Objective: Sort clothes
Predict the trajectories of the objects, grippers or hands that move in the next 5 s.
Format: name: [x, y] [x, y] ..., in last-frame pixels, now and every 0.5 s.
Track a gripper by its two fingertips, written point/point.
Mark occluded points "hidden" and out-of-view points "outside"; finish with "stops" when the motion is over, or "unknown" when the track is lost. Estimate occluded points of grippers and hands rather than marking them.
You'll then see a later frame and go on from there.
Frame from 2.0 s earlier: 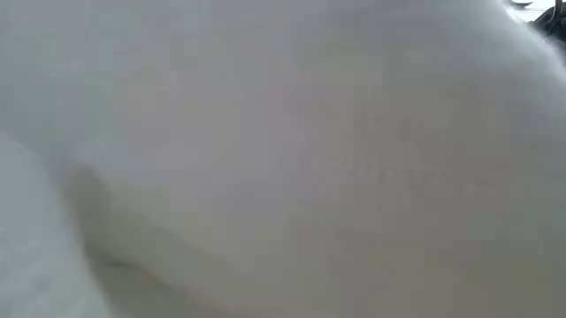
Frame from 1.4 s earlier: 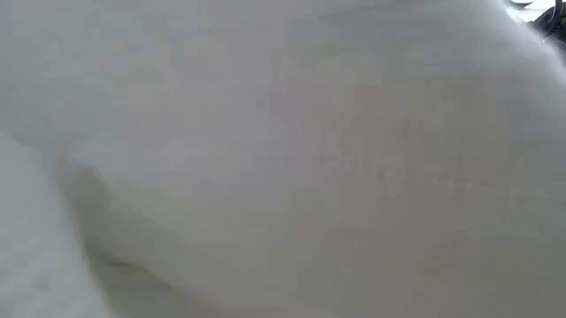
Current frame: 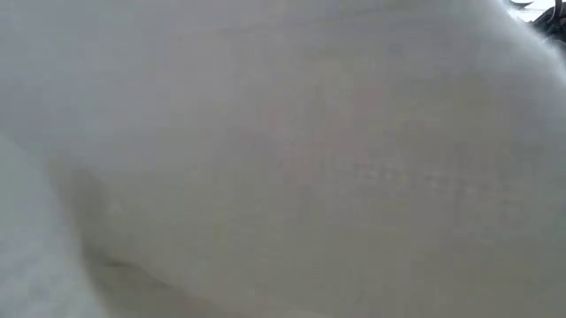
white lace garment: [310, 159] [310, 159] [310, 159] [311, 162] [315, 177] [319, 176] [322, 151] [323, 144] stops
white socks: [44, 243] [44, 243] [44, 243] [45, 245] [50, 255] [97, 263] [208, 267] [252, 271] stops
pale pink garment: hidden hidden hidden hidden hidden hidden [274, 4] [250, 11] [248, 22] hidden hidden

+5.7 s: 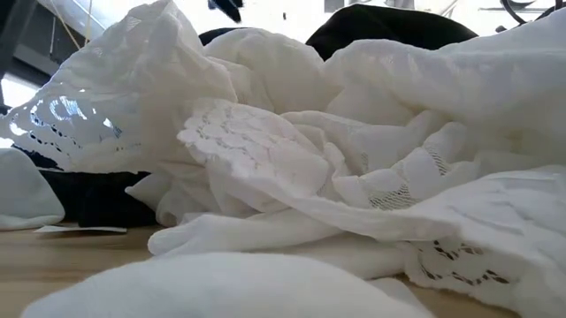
pale pink garment: hidden hidden hidden hidden hidden hidden hidden hidden [250, 27] [279, 34] hidden
left gripper: [212, 7]/[239, 21] [196, 44]/[221, 42] [203, 71]/[230, 71] [208, 75]/[225, 75] [210, 57]/[221, 57] [202, 37]/[216, 37] [208, 49]/[221, 49] [226, 25]/[238, 26] [244, 18]/[261, 19] [257, 33]/[287, 33] outside

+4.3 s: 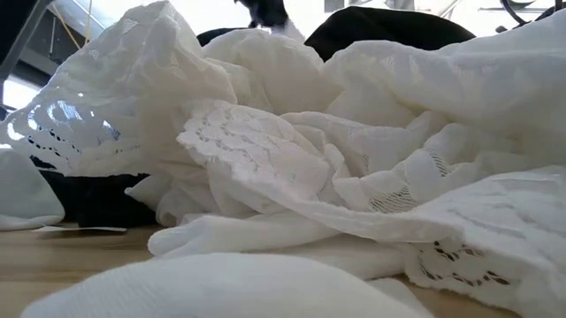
gray cloth: hidden hidden hidden hidden hidden hidden hidden hidden [469, 25] [433, 15] [349, 3]
left gripper: [255, 28]/[281, 28] [261, 40]/[294, 41] outside outside outside outside outside outside outside outside outside
right gripper: outside outside outside outside [504, 44]/[526, 44] [491, 18]/[508, 4] [486, 42]/[531, 40] [463, 64]/[494, 66] [458, 42]/[476, 47] [460, 18]/[473, 23] outside

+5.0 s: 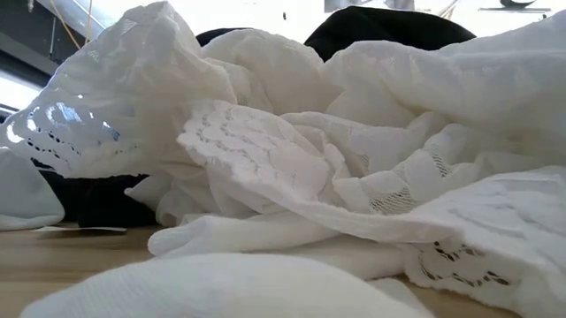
white lace garment: [323, 146] [323, 146] [323, 146] [323, 146] [323, 146] [323, 146] [318, 146] [428, 148] [417, 100] [467, 92] hidden
white socks: [252, 272] [252, 272] [252, 272] [252, 272] [252, 272] [252, 272] [279, 274] [403, 219] [513, 210] [516, 211] hidden
large black garment: [380, 102] [380, 102] [380, 102] [380, 102] [380, 102] [380, 102] [389, 102] [346, 95] [370, 107] [384, 122] [396, 138]
dark blue socks: hidden hidden hidden hidden hidden hidden hidden [311, 173] [336, 211] stops
right gripper: outside [336, 16]/[371, 18] outside outside [478, 88]/[522, 88] [451, 88]/[473, 93] [469, 88]/[486, 88] outside outside outside outside

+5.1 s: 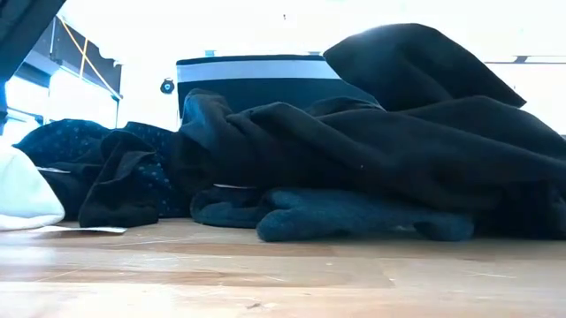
left gripper: outside outside outside outside [249, 95]/[267, 95] [256, 107]/[274, 107] [254, 97]/[274, 96] [233, 43]/[267, 39] [218, 6]/[264, 1] outside outside

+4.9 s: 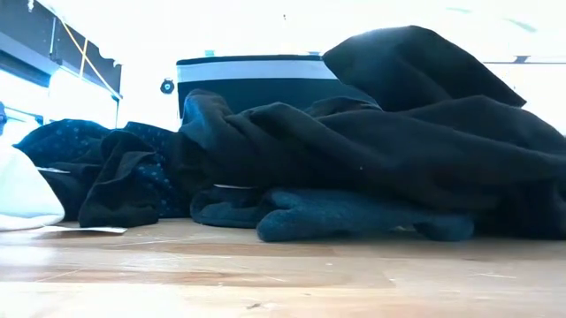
right gripper: outside outside [338, 49]/[363, 53] outside outside [526, 168]/[557, 172] [526, 171]/[547, 174] outside outside [352, 28]/[361, 25] [348, 41]/[369, 38]

